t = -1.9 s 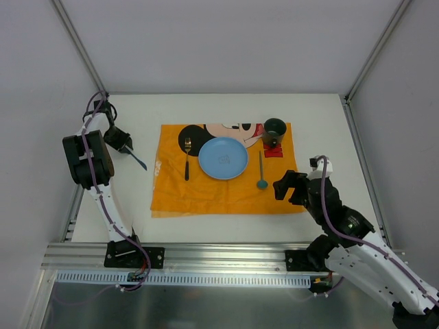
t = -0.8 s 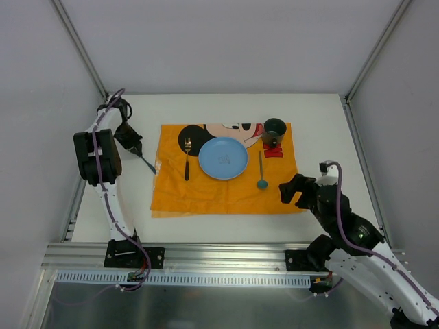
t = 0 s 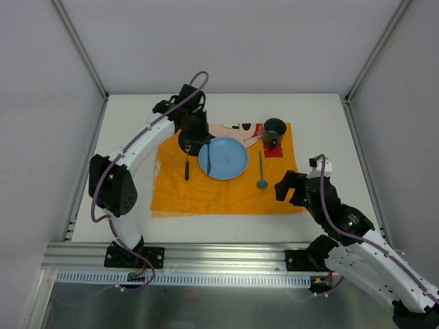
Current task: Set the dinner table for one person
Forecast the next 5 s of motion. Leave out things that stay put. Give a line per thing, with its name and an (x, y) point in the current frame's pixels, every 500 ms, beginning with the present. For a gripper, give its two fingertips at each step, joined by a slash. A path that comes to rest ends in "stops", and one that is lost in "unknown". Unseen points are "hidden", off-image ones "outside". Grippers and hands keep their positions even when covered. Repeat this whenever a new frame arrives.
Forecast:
blue knife: (209, 151) (241, 161) (259, 168) (251, 169) stops
blue plate: (223, 158) (223, 158) (223, 158) (222, 158) (212, 156) stops
robot's left gripper: (207, 141)/(209, 141) (255, 157)/(256, 157) (261, 160)/(262, 160) (251, 162)/(253, 162) (243, 160)/(263, 158) (240, 143)/(261, 140) (198, 148)/(219, 143) (185, 153)/(204, 147) stops
robot's right gripper: (276, 185)/(300, 188) (277, 186)/(300, 190) (278, 188)/(301, 192) (278, 189)/(301, 194) (269, 187)/(293, 189) (256, 176)/(280, 177) (249, 168)/(271, 169) (252, 164)/(271, 166) (250, 167)/(267, 169) (252, 167)/(267, 169) (255, 167)/(268, 169)

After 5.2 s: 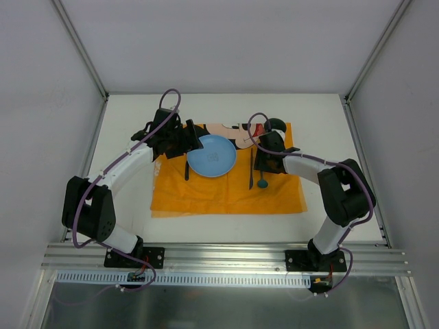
teal spoon: (261, 171) (262, 170) (263, 170) (265, 175) (269, 180) (274, 180) (280, 179) (283, 179) (283, 179) (282, 179) (259, 175)
blue plate: (212, 156) (212, 156) (212, 156) (212, 156) (211, 157) (212, 157) (213, 157) (213, 157) (218, 156) (225, 155) (226, 156)
robot's left gripper: (184, 153)/(202, 146) (183, 153)/(202, 146) (183, 155)/(201, 148) (182, 155)/(200, 147) (184, 157)/(200, 150) (186, 163)/(202, 156) (192, 162)/(207, 155) (192, 159)/(208, 154) (193, 157)/(209, 152) (203, 159)/(219, 156) (191, 157)/(208, 153)
robot's right gripper: (257, 167)/(268, 169) (260, 167)/(265, 168) (261, 167)/(262, 167) (267, 175)/(267, 175) (268, 178)/(269, 178) (277, 170)/(278, 170) (285, 171)/(285, 171) (285, 171)/(285, 171) (285, 172)/(285, 172) (285, 172)/(286, 172) (258, 165)/(258, 165)

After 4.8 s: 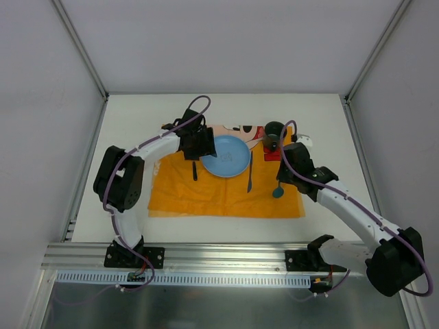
teal spoon: (279, 180) (231, 169) (188, 162) (179, 160) (182, 162) (184, 164) (185, 164) (197, 163) (230, 172) (244, 175) (247, 177)
robot's left gripper: (200, 159)/(216, 155) (162, 149)/(181, 141) (155, 160)/(173, 152) (153, 162)/(171, 153) (153, 163)/(171, 154) (153, 163)/(171, 155) (153, 164)/(171, 156) stops
robot's right gripper: (280, 173)/(280, 173) (220, 152)/(221, 152) (186, 160)/(187, 160) (175, 156)/(176, 156) (184, 160)/(184, 160) (185, 160)/(186, 160) (185, 161)/(186, 161) (197, 160)/(197, 160) (231, 163)/(231, 163) (241, 166)/(242, 166) (244, 167)/(244, 167)

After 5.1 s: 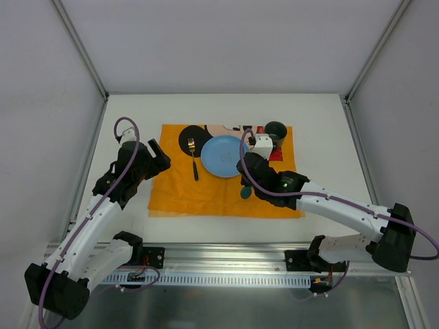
teal spoon: (248, 178) (275, 196) (275, 187) (279, 184) (276, 187) stops
robot's left gripper: (151, 167)/(169, 158) (164, 172)/(180, 164) (213, 178)/(223, 176) (212, 175)/(222, 173) (211, 176)/(221, 175) (209, 176)/(218, 173) (245, 179)/(258, 175) (243, 186)/(255, 182) (239, 188)/(252, 184) stops
robot's right gripper: (246, 169)/(246, 169) (277, 192)/(278, 192) (276, 182)/(277, 183) (282, 174)/(284, 176) (276, 163)/(293, 180) (262, 161)/(278, 170) (272, 170)/(293, 177) (265, 188)/(275, 191) (264, 184)/(273, 186) (267, 186)/(276, 188) (270, 190)/(277, 192)

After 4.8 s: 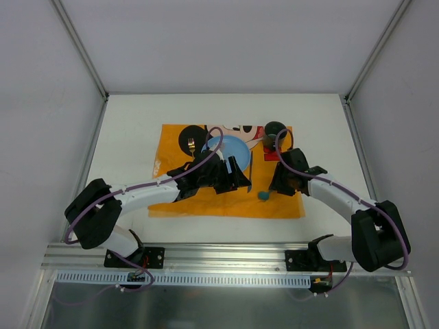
blue knife: (250, 172) (250, 172) (250, 172) (250, 172) (250, 172) (250, 171) (250, 170) (255, 182) (258, 184) stops
teal spoon: (276, 187) (276, 186) (276, 186) (274, 185) (272, 182) (269, 180) (265, 177) (271, 189) (274, 191) stops
blue plate: (226, 156) (226, 156) (226, 156) (226, 156) (226, 156) (226, 156) (226, 156) (229, 165) (232, 167) stops
gold fork with dark handle: (193, 160) (193, 160) (193, 160) (193, 160) (193, 160) (193, 160) (193, 160) (197, 167) (199, 171) stops
orange cartoon placemat: (226, 171) (226, 171) (226, 171) (226, 171) (226, 171) (226, 171) (226, 170) (229, 180) (232, 183) stops
dark green mug: (274, 135) (274, 135) (274, 135) (274, 135) (274, 135) (274, 135) (274, 135) (278, 144) stops
robot's left gripper: (238, 188)/(250, 183) (235, 191)/(248, 186) (235, 191)/(248, 187) (234, 192)/(247, 187) (233, 193)/(246, 189) (232, 191)/(244, 187) stops
robot's right gripper: (270, 188)/(278, 190) (269, 190)/(275, 192) (269, 186)/(271, 187) (268, 186)/(269, 186) (260, 181)/(269, 184) (261, 180)/(264, 181) (258, 179)/(259, 179) (269, 193)/(269, 193) stops

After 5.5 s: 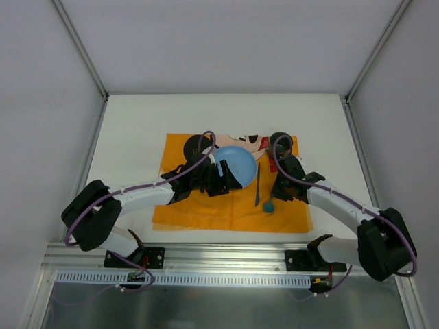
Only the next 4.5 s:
teal spoon: (275, 191) (276, 186) (259, 173) (251, 177) (253, 190) (254, 192) (252, 192) (247, 191) (243, 190) (238, 188)
robot's left gripper: (229, 191)/(241, 186) (232, 191)/(244, 186) (248, 189)/(257, 185) (256, 182)/(263, 178) (251, 180)/(258, 176) (246, 176)/(255, 174) (242, 170)/(251, 168) (250, 173)/(257, 172) (254, 174)/(255, 174) (247, 172)/(247, 172)
robot's right gripper: (272, 194)/(273, 195) (275, 190)/(276, 191) (257, 172)/(258, 172) (248, 176)/(248, 176) (252, 192)/(253, 192) (252, 193)/(253, 194) (251, 192)/(251, 192) (246, 194)/(247, 194) (244, 193)/(244, 193) (240, 187)/(253, 194)

